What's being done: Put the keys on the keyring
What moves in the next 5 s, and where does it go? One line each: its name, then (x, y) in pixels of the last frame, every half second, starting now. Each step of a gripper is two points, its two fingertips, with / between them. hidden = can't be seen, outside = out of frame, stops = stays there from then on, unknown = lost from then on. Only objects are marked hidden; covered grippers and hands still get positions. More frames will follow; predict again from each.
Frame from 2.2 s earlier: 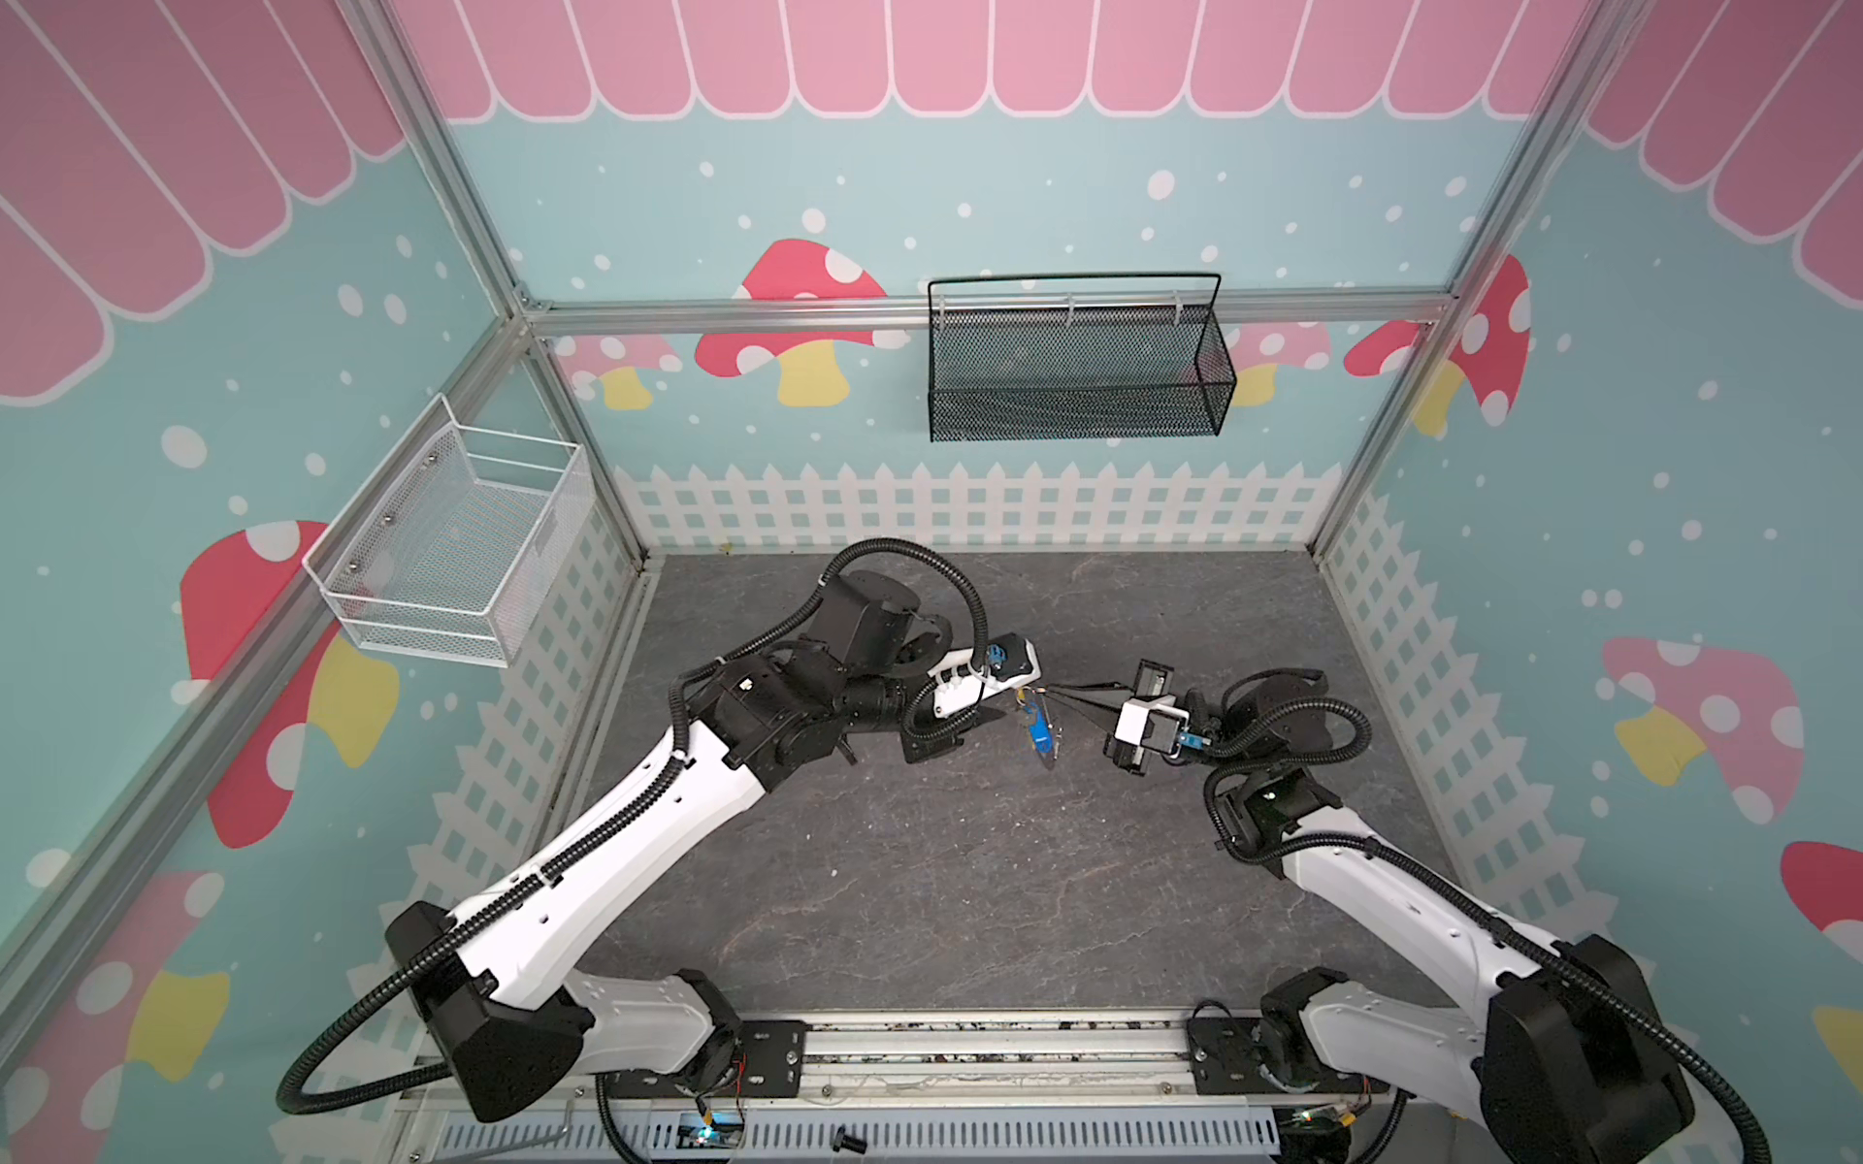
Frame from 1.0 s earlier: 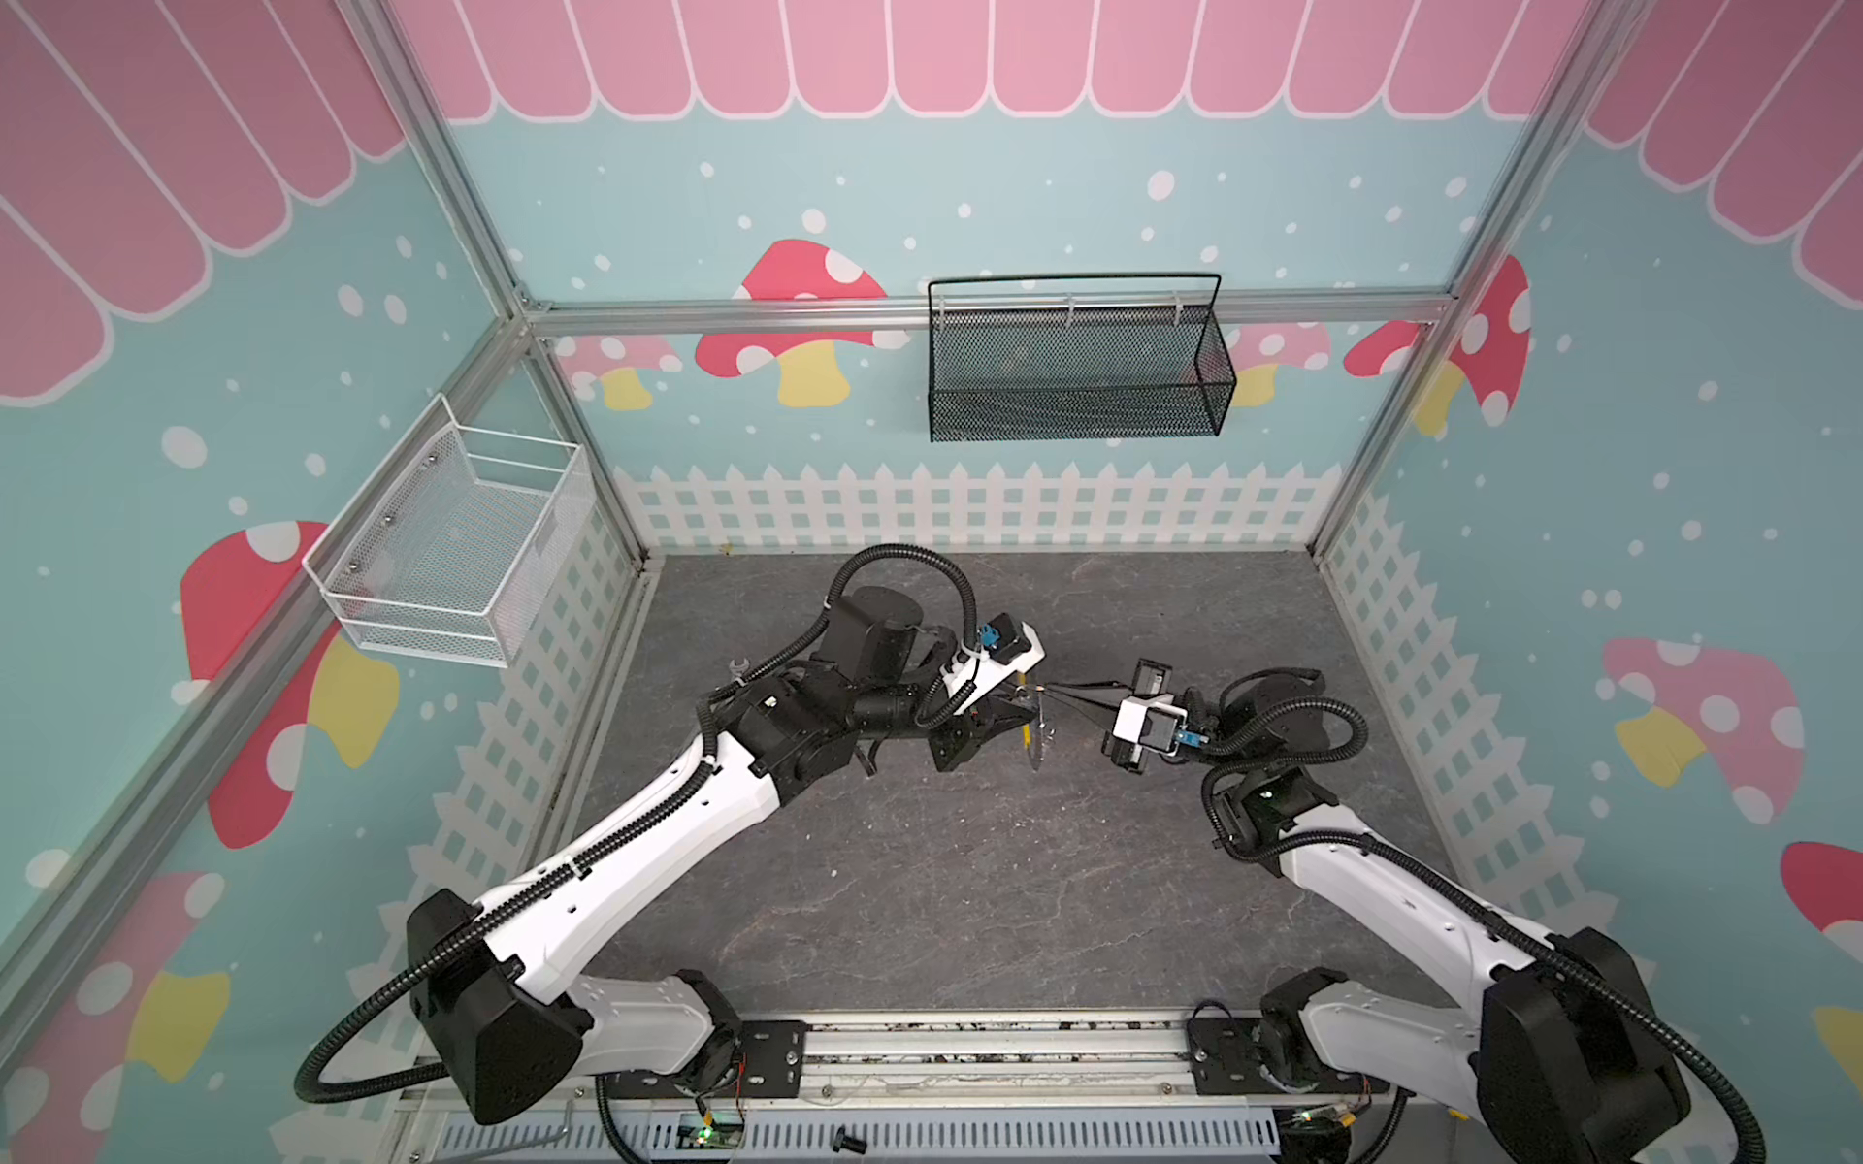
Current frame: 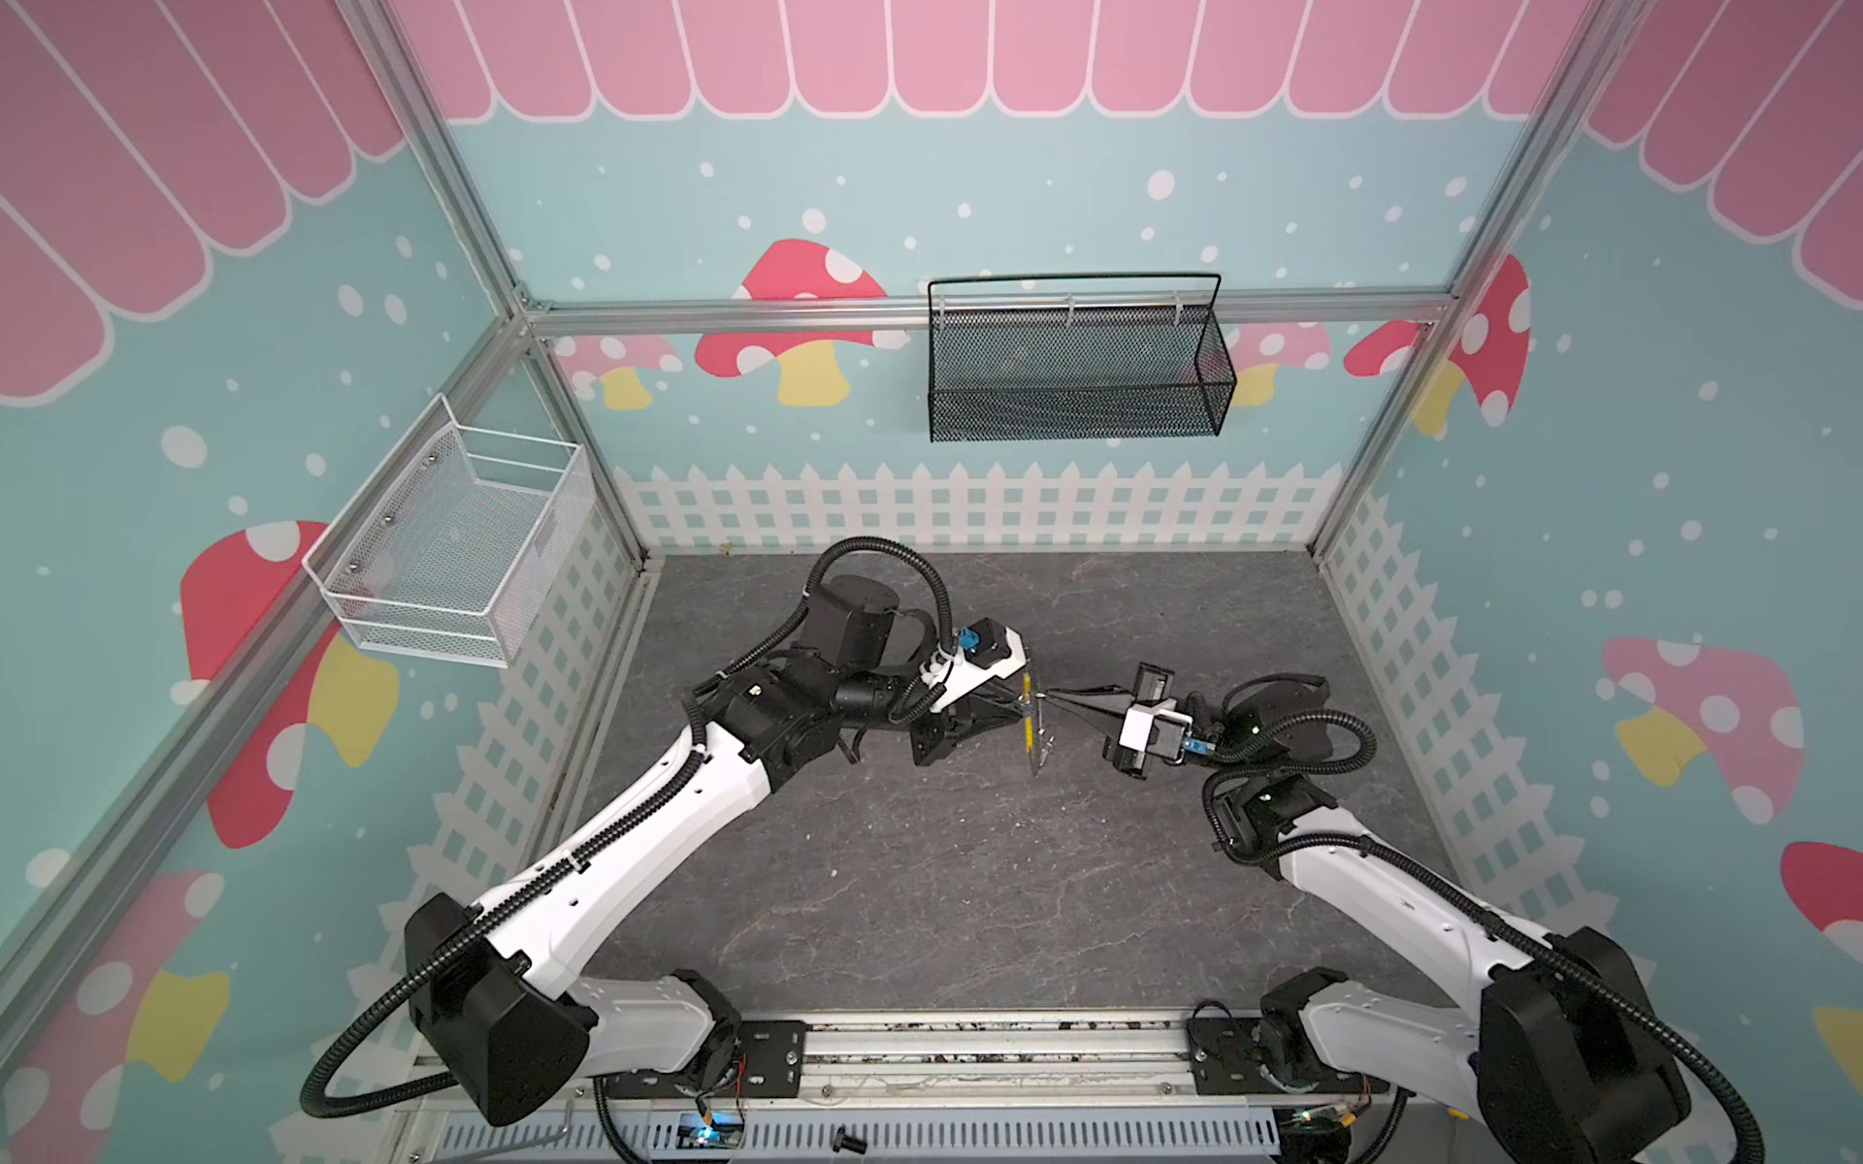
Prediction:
robot's left gripper: (1014, 700)/(1018, 717) (1005, 683)/(1019, 713) (1021, 660)/(1031, 678) (1012, 665)/(1024, 684) (1023, 688)/(1023, 689) (1029, 694)/(1030, 694) (1036, 691)/(1042, 707) (1011, 674)/(1019, 702) (1021, 685)/(1027, 711) (1033, 705)/(1033, 706) (1022, 691)/(1022, 692)

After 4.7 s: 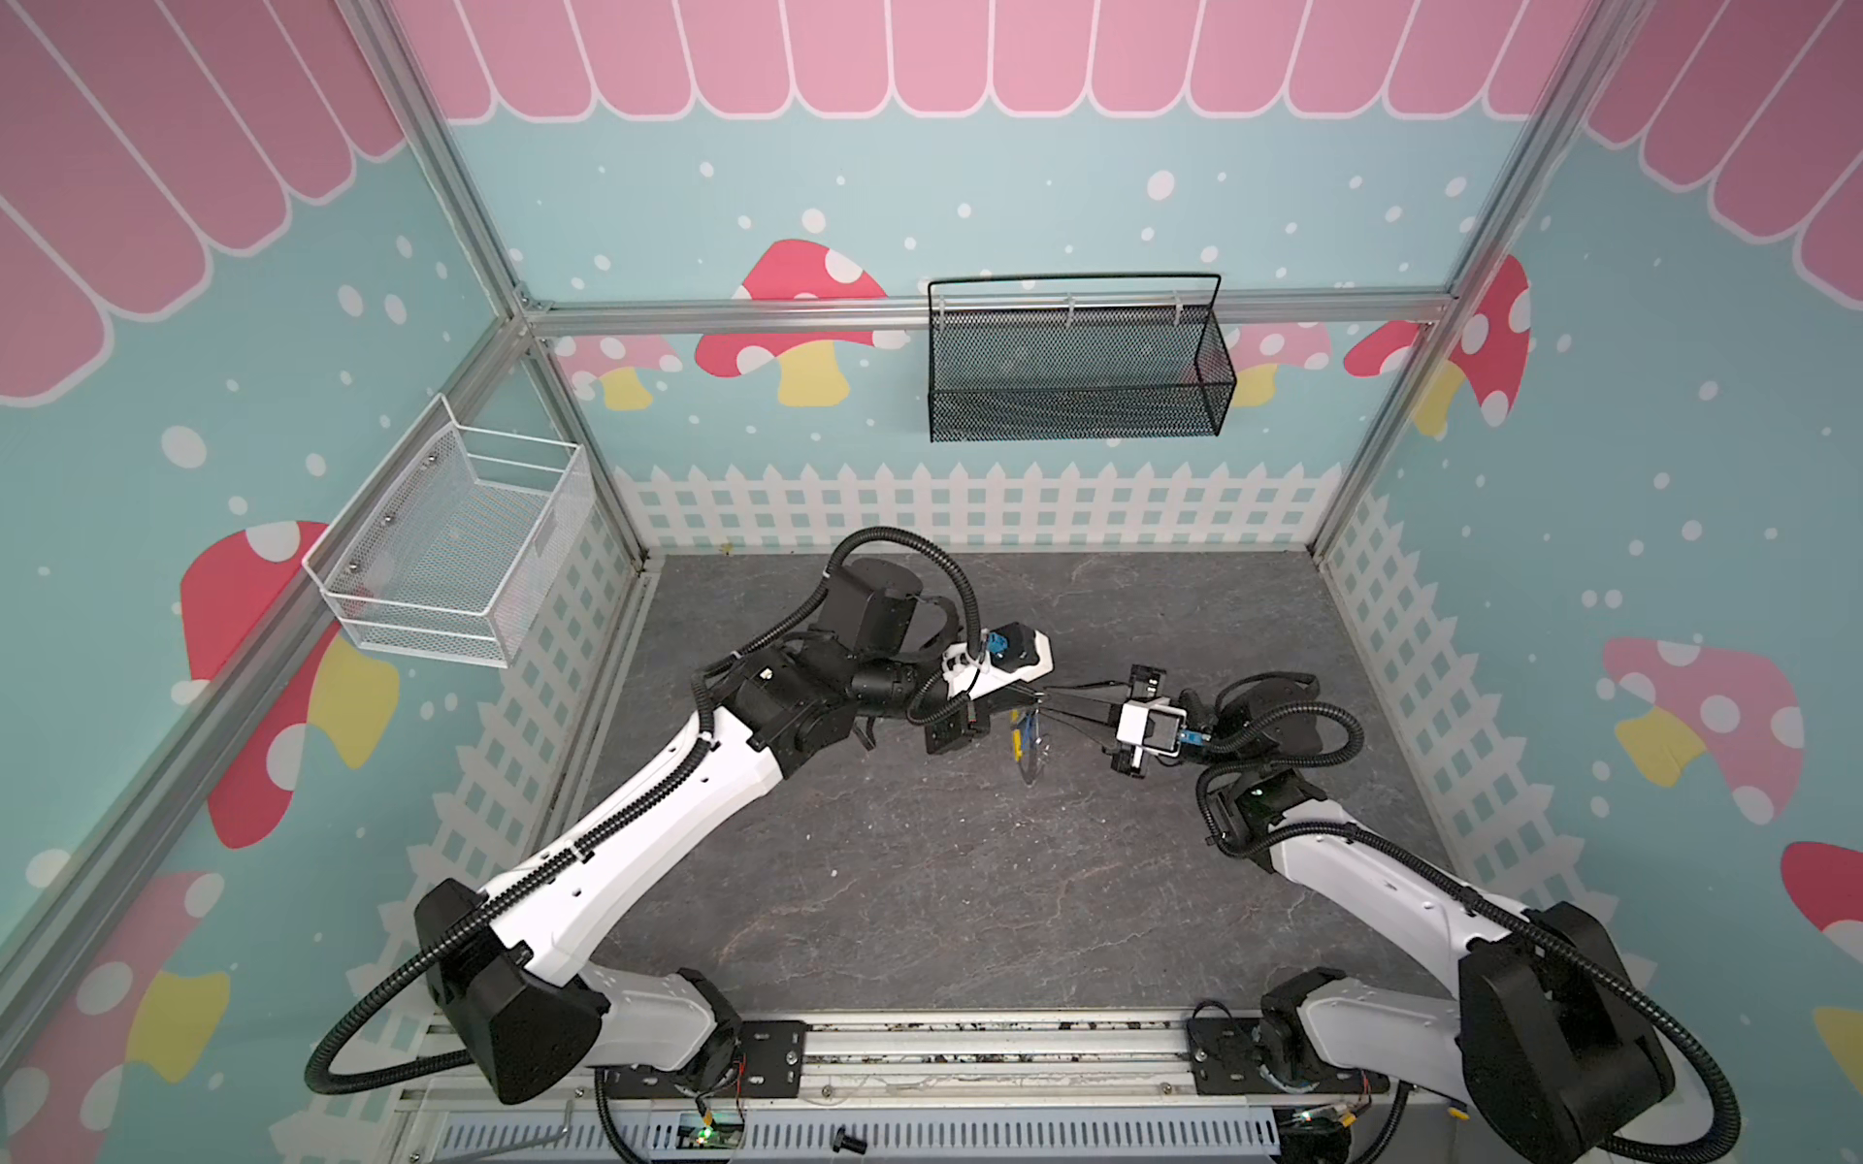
keyring with yellow sleeve: (1025, 736) (1010, 739) (1016, 751) (1016, 751) (1020, 742) (1025, 733) (1033, 733) (1048, 729) (1063, 716) (1055, 720) (1041, 728)
robot's left gripper: (1033, 698)/(1033, 699) (1020, 704)/(1020, 705) (1024, 713)/(1024, 714) (1023, 718)/(1023, 719) (991, 696)/(995, 715) (1011, 700)/(1016, 722) (1019, 708)/(1020, 714) (1028, 719)/(1028, 720) (1036, 722)/(1036, 723) (1040, 716)/(1041, 717) (1029, 705)/(1033, 722)

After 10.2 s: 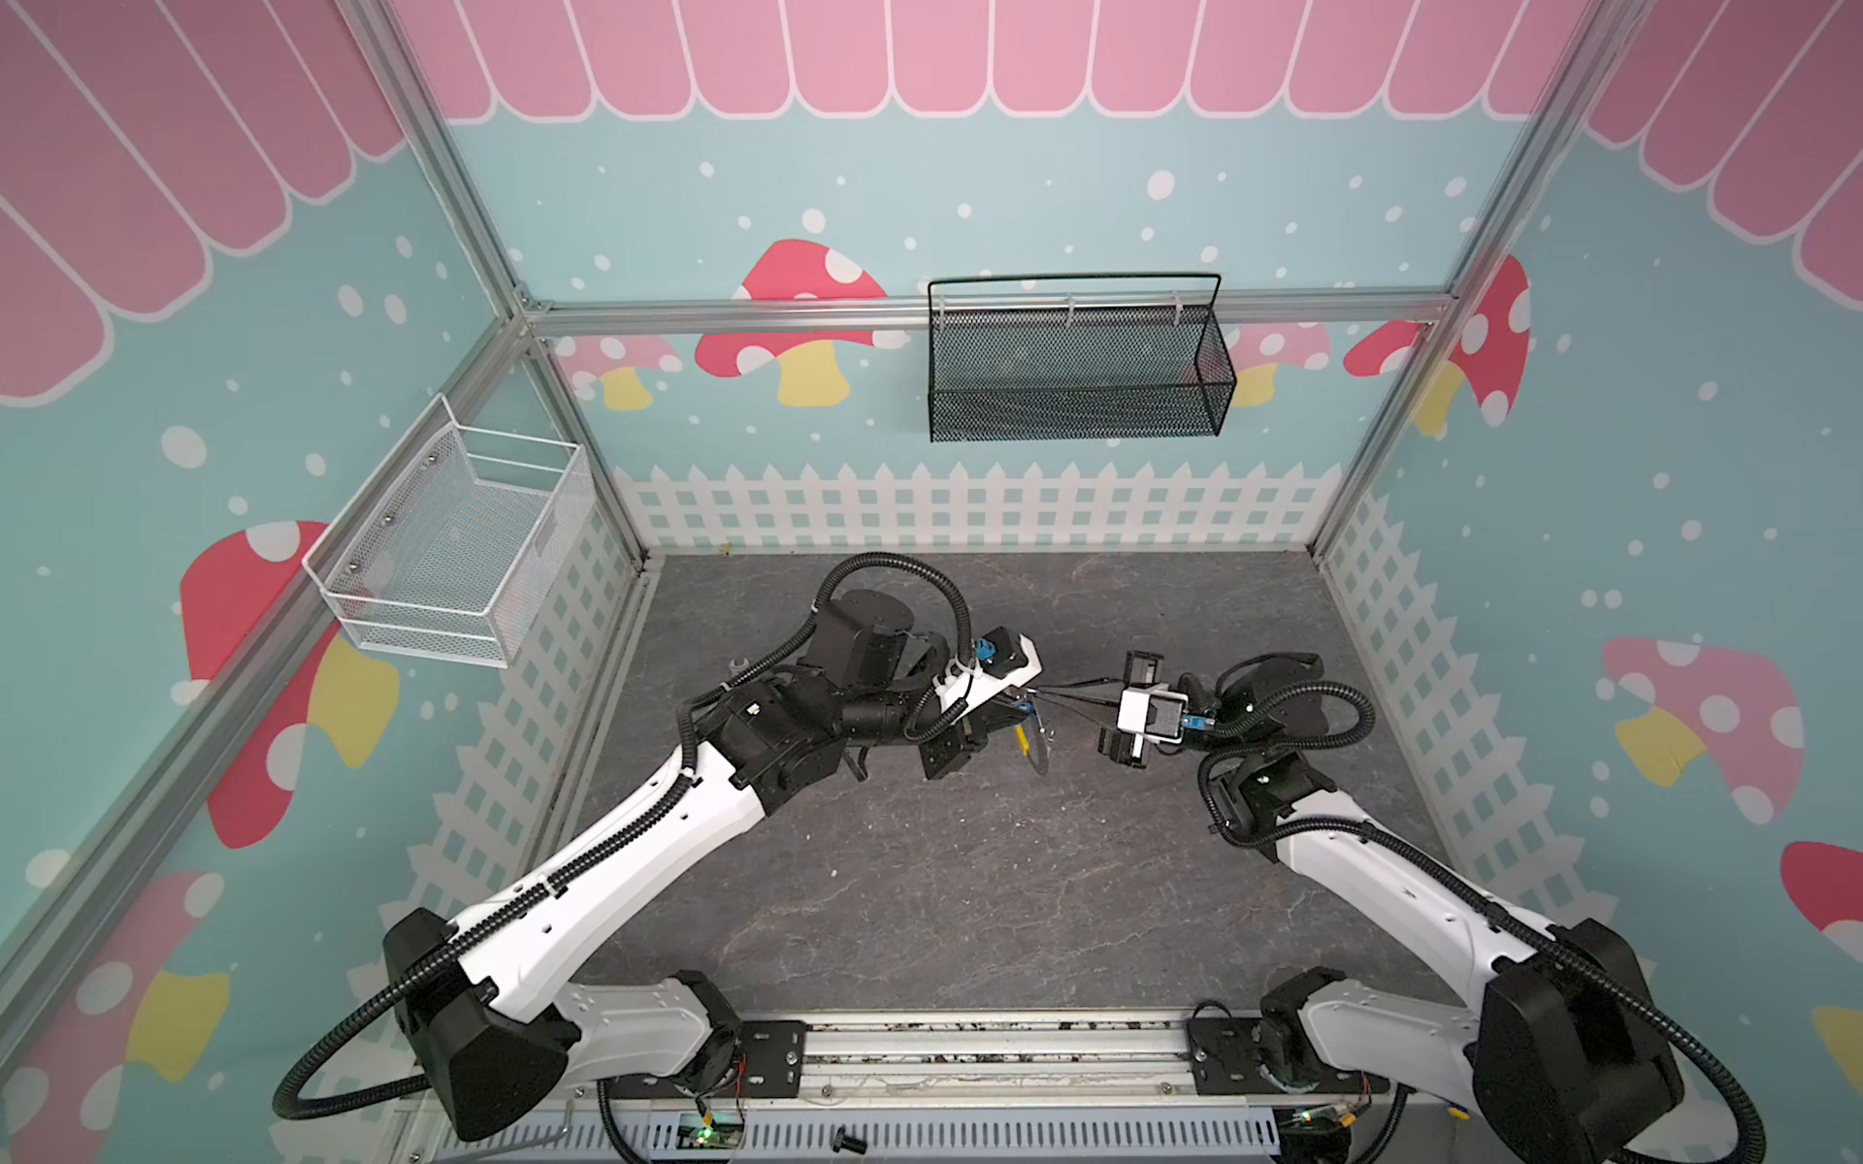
keyring with yellow sleeve: (1028, 725) (1039, 719) (1045, 716) (1049, 716) (1044, 721) (1029, 740) (1031, 733) (1026, 735) (1033, 769) (1025, 802) (996, 795)
key with blue tag: (1033, 725) (1030, 719) (1028, 727) (1032, 730) (1026, 722) (1018, 711) (1014, 716) (1016, 716) hidden hidden (923, 786)
robot's left gripper: (1022, 710)/(1023, 714) (1030, 719)/(1030, 720) (1037, 730)/(1037, 730) (1043, 730)/(1043, 731) (1029, 720)/(1029, 721) (1017, 711)/(1017, 712) (1012, 699)/(1012, 700) (1010, 692)/(1010, 693) (1023, 742)/(1024, 743) (993, 770)/(993, 771) (917, 755)/(929, 775)
robot's right gripper: (1038, 692)/(1038, 692) (1040, 698)/(1040, 697) (1041, 705)/(1041, 705) (1042, 707)/(1042, 707) (1043, 704)/(1043, 704) (1043, 702)/(1043, 702) (1041, 702)/(1041, 701) (1037, 699)/(1037, 699) (1052, 756)/(1063, 715) (1080, 749)/(1104, 696) (1084, 746)/(1111, 697)

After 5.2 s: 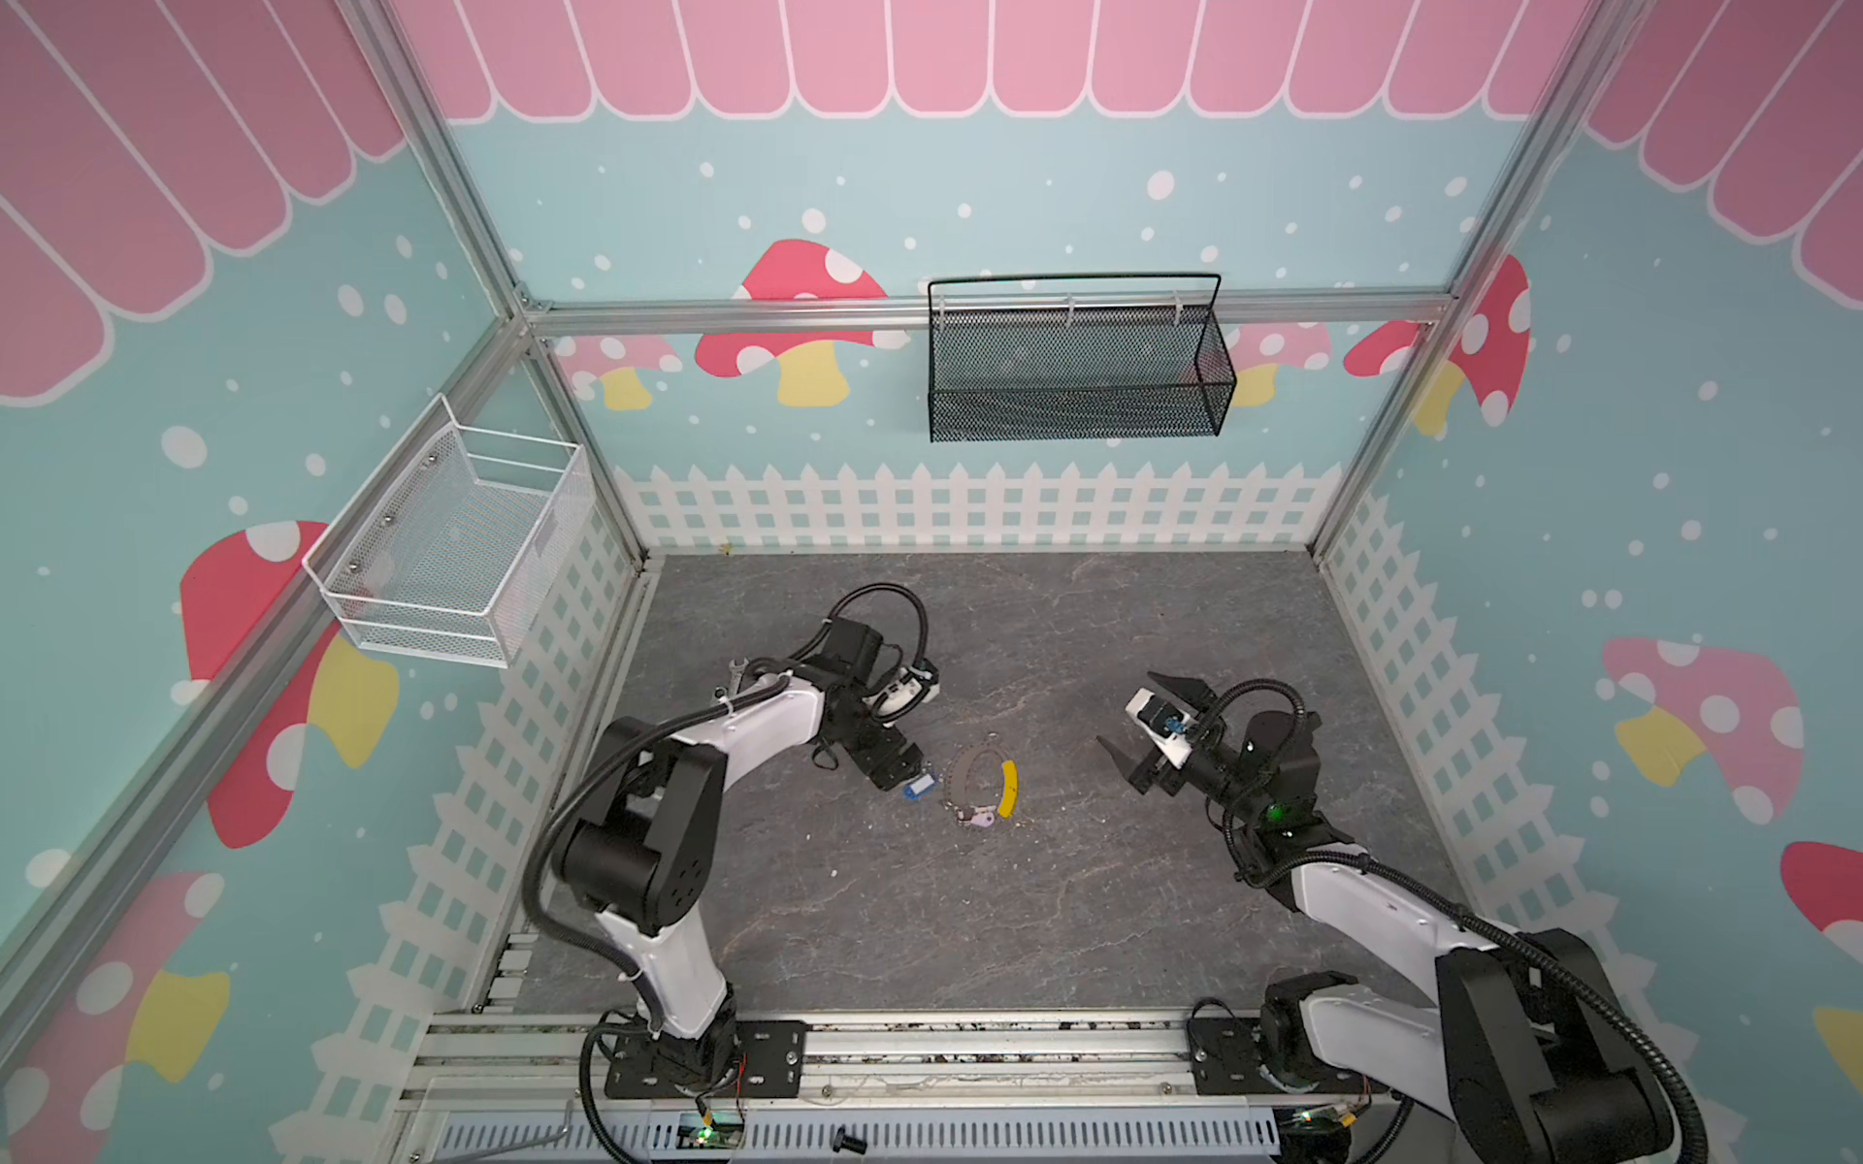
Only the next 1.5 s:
robot's left gripper: (878, 725)/(916, 771) (753, 698)/(823, 710) (717, 698)/(789, 693) (710, 692)/(781, 683)
robot's right gripper: (1100, 734)/(1148, 679) (1172, 727)/(1239, 707) (1180, 711)/(1249, 695) (1190, 702)/(1260, 694)

